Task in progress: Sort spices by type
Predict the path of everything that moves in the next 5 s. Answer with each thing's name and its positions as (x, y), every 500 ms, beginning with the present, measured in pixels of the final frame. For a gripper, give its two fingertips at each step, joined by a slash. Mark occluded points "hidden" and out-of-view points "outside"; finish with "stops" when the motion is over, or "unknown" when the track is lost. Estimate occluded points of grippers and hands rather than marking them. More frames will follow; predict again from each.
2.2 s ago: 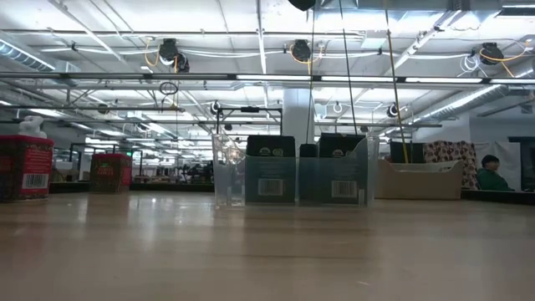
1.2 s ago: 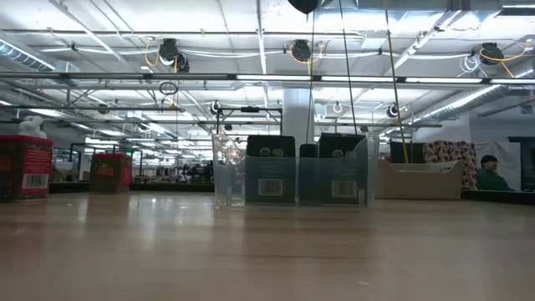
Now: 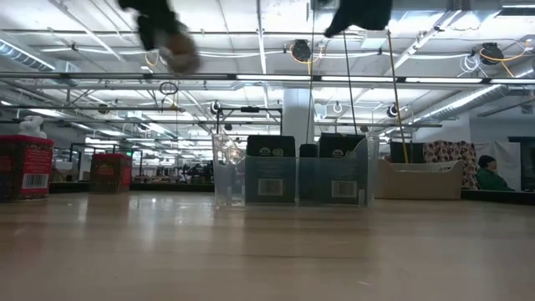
small jar of brown spice: (180, 53) (240, 111) hidden hidden hidden hidden hidden hidden hidden hidden hidden
robot's left gripper: (179, 59)/(175, 39) (236, 116)/(241, 109) (261, 154)/(267, 151) (261, 176)/(270, 175) (263, 176)/(271, 174) (264, 175)/(273, 174) (265, 175)/(275, 174) (264, 164)/(274, 161) (259, 119)/(270, 113) (248, 72)/(259, 64) (238, 65)/(248, 56)
robot's right gripper: (319, 2)/(326, 33) (320, 26)/(332, 46) (317, 72)/(332, 81) (322, 91)/(330, 96) (316, 129)/(324, 135) (314, 135)/(323, 142) (314, 136)/(323, 142) (314, 136)/(323, 142) (314, 137)/(323, 143) (307, 132)/(318, 140) (285, 124)/(297, 136)

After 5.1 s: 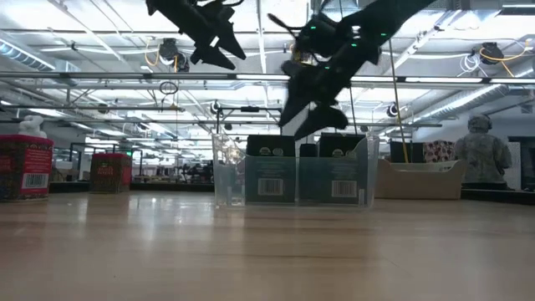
small jar of brown spice: hidden hidden hidden hidden hidden hidden hidden hidden (322, 120) (378, 124) (387, 143)
robot's left gripper: (235, 68)/(245, 58) (227, 66)/(236, 55) (227, 67)/(235, 56) (226, 67)/(235, 56) (226, 67)/(234, 57) (226, 67)/(234, 57) (226, 67)/(234, 57) (226, 67)/(234, 57) (225, 68)/(233, 58) (227, 64)/(236, 54) (228, 64)/(237, 53)
robot's right gripper: (280, 127)/(293, 139) (261, 151)/(277, 157) (258, 164)/(276, 169) (257, 171)/(277, 175) (261, 182)/(281, 184) (260, 182)/(279, 184) (264, 183)/(279, 184) (267, 169)/(279, 171) (312, 104)/(321, 107) (372, 120)/(384, 123) (378, 137)/(391, 138)

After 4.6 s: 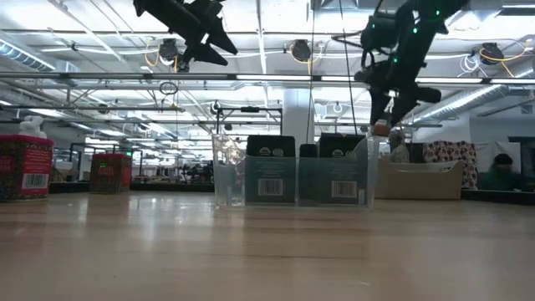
small jar of brown spice: (382, 128) (389, 147) (395, 155) (397, 159) (398, 162) hidden hidden hidden hidden hidden hidden
robot's right gripper: (373, 124)/(386, 127) (381, 142)/(394, 143) (387, 152)/(399, 151) (387, 152)/(400, 151) (388, 165)/(402, 165) (388, 170)/(402, 171) (390, 177)/(404, 178) (390, 179)/(406, 179) (389, 179)/(408, 179) (385, 164)/(405, 165) (364, 114)/(380, 122)

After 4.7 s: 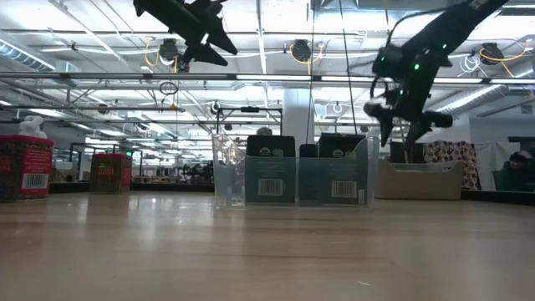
robot's left gripper: (228, 64)/(237, 53) (232, 61)/(240, 48) (238, 56)/(245, 41) (219, 43)/(224, 26) (169, 47)/(175, 30) (129, 52)/(130, 31) (92, 68)/(73, 46) (51, 119)/(16, 104) (51, 124)/(9, 108) (50, 139)/outside (47, 155)/outside
robot's right gripper: (383, 148)/(402, 150) (348, 93)/(362, 105) (315, 47)/(326, 62) (283, 8)/(291, 28) outside/(252, 5) outside/(231, 4) (227, 2)/(235, 22) (232, 21)/(240, 39) (234, 26)/(242, 42) (236, 32)/(244, 48) (239, 38)/(247, 53)

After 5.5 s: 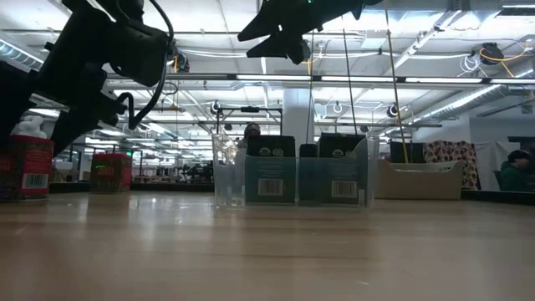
red spice tin: (23, 168) (25, 168) (82, 148) (153, 123) (224, 104) (277, 116) (291, 135) (288, 140) hidden hidden hidden
robot's left gripper: (48, 156)/outside (40, 155)/outside (46, 143)/(10, 136) (137, 98)/(119, 91) (224, 94)/(221, 89) (267, 111)/(270, 108) (284, 133)/(288, 132) (277, 139)/(281, 139) (271, 143)/(274, 142) stops
robot's right gripper: (239, 38)/(247, 53) (243, 35)/(251, 49) (265, 33)/(272, 47) (285, 35)/(292, 48) (308, 26)/(316, 38) (322, 31)/(330, 44) stops

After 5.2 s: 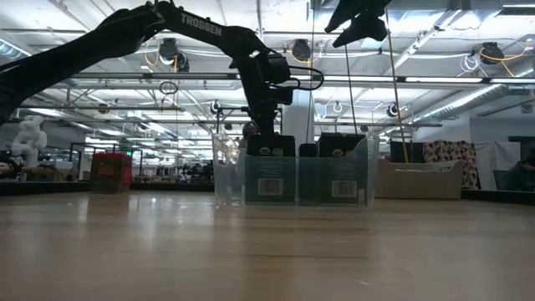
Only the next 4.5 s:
robot's left gripper: (270, 143)/(272, 143) (270, 143)/(272, 143) (271, 143)/(273, 143) (270, 138)/(273, 137) (289, 135)/(293, 135) (289, 150)/(292, 150) (288, 153)/(290, 153) (286, 154)/(287, 154) (286, 154)/(286, 154) (283, 157)/(283, 157)

